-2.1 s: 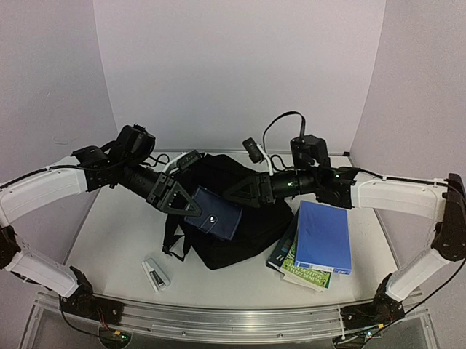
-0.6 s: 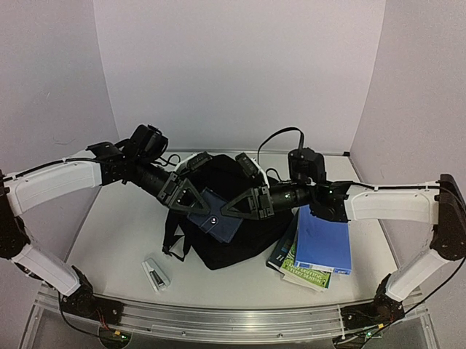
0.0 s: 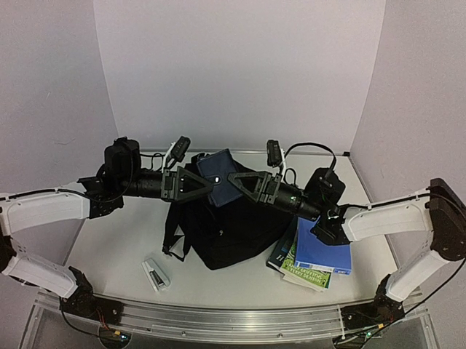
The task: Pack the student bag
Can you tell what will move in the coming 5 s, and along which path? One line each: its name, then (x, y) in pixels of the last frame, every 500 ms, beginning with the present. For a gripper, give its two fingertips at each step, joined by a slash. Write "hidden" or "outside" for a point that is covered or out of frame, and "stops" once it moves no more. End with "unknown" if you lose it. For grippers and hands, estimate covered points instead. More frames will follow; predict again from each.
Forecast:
navy blue wallet: (221, 177) (219, 179) (208, 186) (189, 198) (173, 208) (181, 208) (194, 214) (205, 219) (205, 225) (207, 224) (206, 220)
left gripper: (213, 188)/(213, 185) (214, 181)/(213, 179) (205, 185)/(204, 182) (187, 198)/(186, 195) (172, 208)/(171, 205) (179, 207)/(178, 204) (194, 211)/(194, 208) (205, 216)/(205, 213) (206, 220)/(206, 217) (209, 219)/(209, 216) (208, 216)/(208, 214)
right gripper: (228, 177)/(231, 179) (225, 178)/(228, 180) (220, 191)/(220, 188) (212, 214)/(208, 204) (207, 234)/(197, 216) (208, 231)/(200, 216) (210, 226)/(207, 220) (215, 225)/(213, 220) (215, 226)/(213, 220) (219, 227)/(217, 221) (219, 228)/(218, 222)

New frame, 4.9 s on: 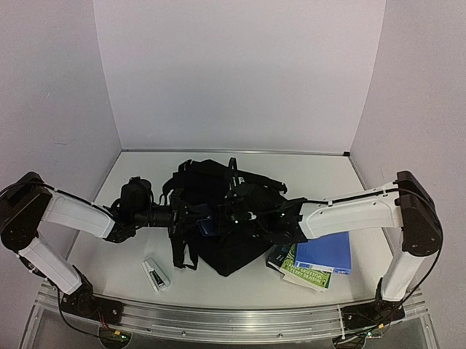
left gripper: (208, 217)/(208, 214) (209, 215)/(209, 212) (209, 214)/(209, 211) (210, 214)/(210, 210) (212, 216)/(213, 212) (213, 218)/(214, 212) (202, 219)/(204, 211) (182, 221)/(186, 213) (177, 224)/(182, 218) (193, 232)/(196, 228) (197, 232)/(199, 229)
right gripper: (219, 228)/(218, 222) (218, 228)/(217, 222) (217, 227)/(216, 221) (217, 227)/(215, 221) (217, 228)/(215, 222) (216, 228)/(215, 222) (211, 233)/(209, 224) (202, 240)/(198, 227) (218, 232)/(215, 217) (252, 250)/(249, 237) (251, 256)/(249, 246)

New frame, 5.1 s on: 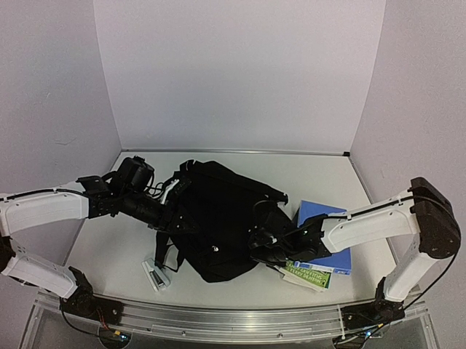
left gripper: (197, 232)/(199, 228) (216, 235)/(218, 232) (225, 239)/(227, 236) (229, 243)/(231, 239) (227, 242)/(230, 239) (220, 235)/(223, 233) (199, 217)/(202, 215) (185, 209)/(188, 207) (171, 197)/(178, 189) (162, 193)/(170, 180) (162, 194)/(167, 185)
right gripper: (250, 256)/(248, 247) (257, 243)/(256, 238) (260, 239)/(258, 235) (260, 238)/(258, 234) (260, 238)/(258, 234) (261, 238)/(259, 234) (262, 238)/(260, 234) (262, 236)/(260, 232) (263, 219)/(260, 209) (267, 198)/(263, 189) (275, 188)/(272, 182)

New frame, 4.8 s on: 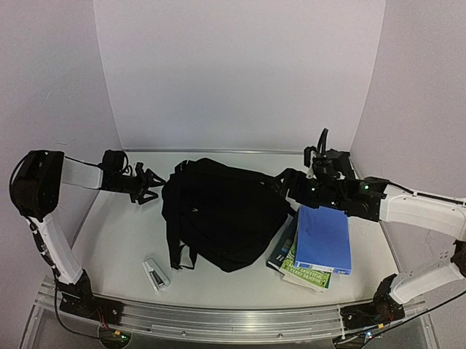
black backpack: (223, 212) (224, 212) (184, 162) (163, 149) (175, 178) (189, 195) (190, 195) (190, 195) (190, 195) (187, 197) (183, 199)
left gripper: (159, 196)/(167, 182) (167, 191)/(168, 188) (154, 127)/(154, 124) (168, 111)/(168, 108) (207, 158)/(210, 154) (194, 195)/(203, 185) (135, 205)/(154, 188) (126, 213)/(142, 194) (132, 214)/(139, 205) (133, 213)/(135, 210) (129, 215)/(130, 212)
right gripper: (270, 189)/(267, 182) (282, 187)/(280, 182) (285, 185)/(284, 181) (286, 185)/(285, 182) (288, 187)/(286, 184) (276, 195)/(275, 190) (249, 209)/(247, 200) (200, 214)/(197, 204) (189, 215)/(187, 209) (201, 214)/(200, 210) (222, 212)/(221, 208)

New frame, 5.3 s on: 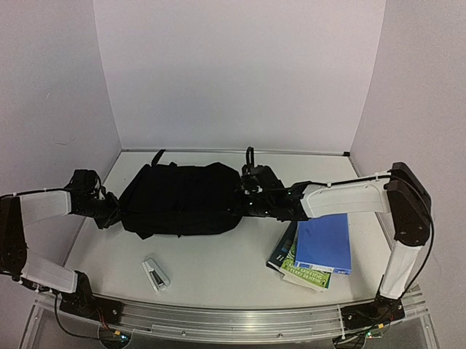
black backpack: (181, 201) (188, 204) (192, 207) (193, 208) (195, 213) (196, 219) (194, 222) (194, 225) (195, 225) (190, 230) (188, 233)
left gripper: (127, 215)/(128, 212) (173, 213)/(175, 210) (210, 213)/(213, 209) (227, 217)/(230, 213) (223, 227)/(225, 224) (202, 241)/(204, 238) (222, 221)/(224, 216) (243, 223)/(250, 214) (240, 228)/(246, 220) (223, 237)/(226, 233) (221, 242)/(224, 238)
right gripper: (230, 212)/(229, 208) (236, 210)/(235, 206) (240, 209)/(240, 205) (244, 208)/(243, 205) (255, 205)/(254, 202) (257, 188)/(255, 185) (249, 192)/(248, 189) (250, 196)/(250, 193) (251, 195)/(250, 193) (239, 195)/(238, 192) (232, 196)/(231, 194)

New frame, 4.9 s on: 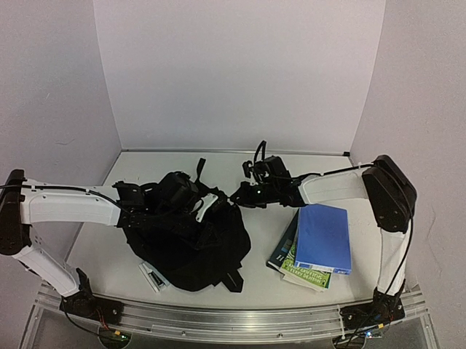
black backpack: (189, 233) (186, 231) (184, 227) (183, 225) (183, 225) (183, 225) (183, 225) (183, 225) (183, 221) stops
left gripper: (220, 244)/(222, 241) (225, 235)/(231, 229) (228, 219)/(237, 212) (209, 203)/(218, 193) (200, 207)/(210, 198) (217, 214)/(225, 208) (224, 224)/(231, 218) (225, 225)/(229, 221) (200, 192)/(202, 189) (173, 188)/(175, 185) (156, 191)/(158, 188)
right gripper: (230, 199)/(229, 197) (240, 185)/(237, 179) (253, 171)/(249, 164) (248, 204)/(245, 194) (240, 228)/(237, 218) (244, 232)/(242, 226) (245, 233)/(244, 229) (245, 233)/(244, 230) (248, 229)/(247, 226) (252, 215)/(252, 212) (254, 201)/(252, 195)

